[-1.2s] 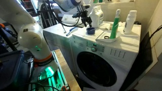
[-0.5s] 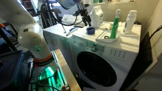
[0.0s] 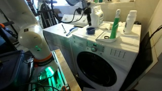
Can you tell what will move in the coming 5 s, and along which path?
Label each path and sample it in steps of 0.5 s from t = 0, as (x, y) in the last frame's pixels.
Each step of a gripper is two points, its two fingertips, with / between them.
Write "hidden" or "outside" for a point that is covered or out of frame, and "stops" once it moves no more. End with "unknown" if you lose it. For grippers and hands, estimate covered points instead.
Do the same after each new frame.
thin dark stick-like tool: (92, 30) (92, 30) (92, 30) (92, 30) (92, 30) (92, 30) (92, 30) (89, 27) (84, 20) (79, 15) (74, 11)
gripper: (91, 26)/(90, 26) (90, 27)/(91, 27) (91, 28)/(93, 26) (91, 28)/(93, 26) (93, 28)/(95, 25) (95, 30)/(97, 28) (95, 31)/(96, 30) (96, 27)/(97, 27) (94, 15)/(94, 14) (84, 13)/(84, 13) (81, 9)/(81, 9)

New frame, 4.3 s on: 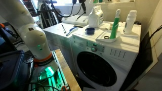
thin dark stick-like tool: (81, 16) (76, 12) (71, 8) (70, 9) (69, 11) (68, 13) (67, 16) (63, 18) (62, 20) (63, 22) (64, 22)
gripper: (85, 13)/(85, 13) (83, 12)/(83, 12) (75, 6)/(74, 5) (71, 5)/(71, 4) (66, 5)/(65, 5) (70, 9)/(69, 9) (69, 12)/(68, 11) (65, 16)/(65, 15) (64, 17)/(63, 17) stops

